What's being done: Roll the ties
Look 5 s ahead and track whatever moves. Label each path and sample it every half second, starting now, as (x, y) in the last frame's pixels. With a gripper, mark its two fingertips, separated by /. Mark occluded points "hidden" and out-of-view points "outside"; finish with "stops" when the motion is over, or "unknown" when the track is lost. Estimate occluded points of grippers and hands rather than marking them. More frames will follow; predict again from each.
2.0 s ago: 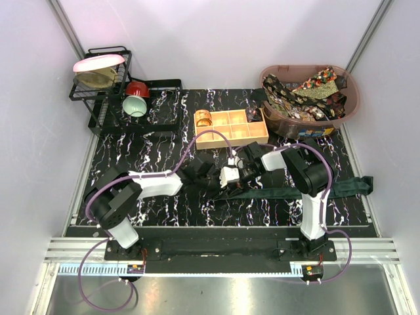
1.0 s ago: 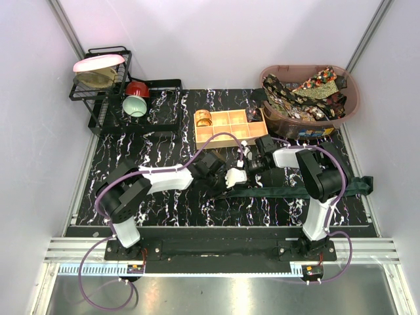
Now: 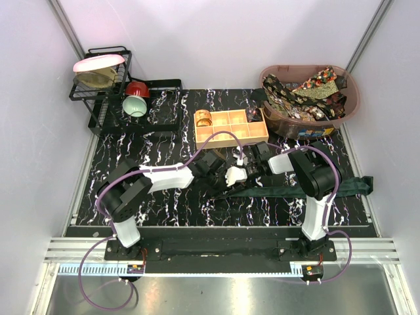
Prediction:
left gripper: (222, 196)/(216, 194) (215, 198)/(208, 198) (216, 196)/(209, 197) (221, 195)/(215, 195) (222, 194)/(216, 194) (222, 193)/(216, 194) (222, 193)/(215, 195) (217, 195)/(211, 196) (218, 193)/(212, 195) (221, 191)/(214, 194) (224, 191)/(217, 192)
right gripper: (236, 187)/(234, 184) (228, 194)/(226, 191) (228, 194)/(226, 191) (229, 193)/(227, 191) (231, 191)/(229, 189) (233, 189)/(230, 187) (231, 191)/(228, 188) (230, 192)/(228, 190) (230, 192)/(228, 190) (231, 192)/(228, 190) (233, 191)/(231, 188)

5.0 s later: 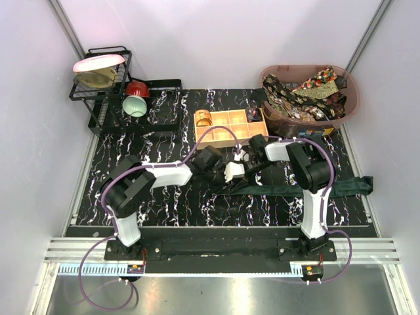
left gripper: (224, 191)/(217, 192) (229, 189)/(222, 189) (230, 190)/(223, 190) (230, 191)/(223, 191) (229, 191)/(223, 193) (230, 192)/(223, 195) (232, 190)/(224, 193) (234, 186)/(226, 187) stops
right gripper: (233, 191)/(230, 188) (250, 179)/(246, 176) (248, 182)/(244, 178) (246, 185)/(242, 182) (243, 189)/(239, 186) (240, 192)/(238, 189) (242, 190)/(239, 187) (248, 185)/(245, 182) (255, 178)/(252, 174) (252, 179)/(249, 175) (249, 181)/(247, 177)

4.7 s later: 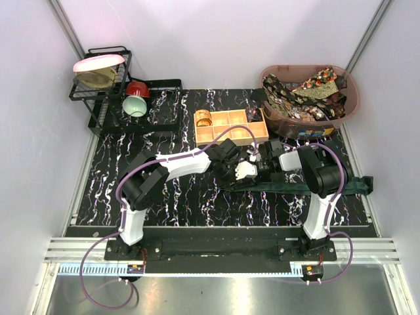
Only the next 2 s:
left gripper: (232, 187)/(224, 186) (232, 188)/(224, 187) (229, 188)/(221, 188) (221, 188)/(211, 191) (227, 188)/(220, 190)
right gripper: (251, 180)/(248, 176) (249, 182)/(246, 178) (245, 184)/(243, 181) (237, 188)/(235, 186) (236, 187)/(234, 184)

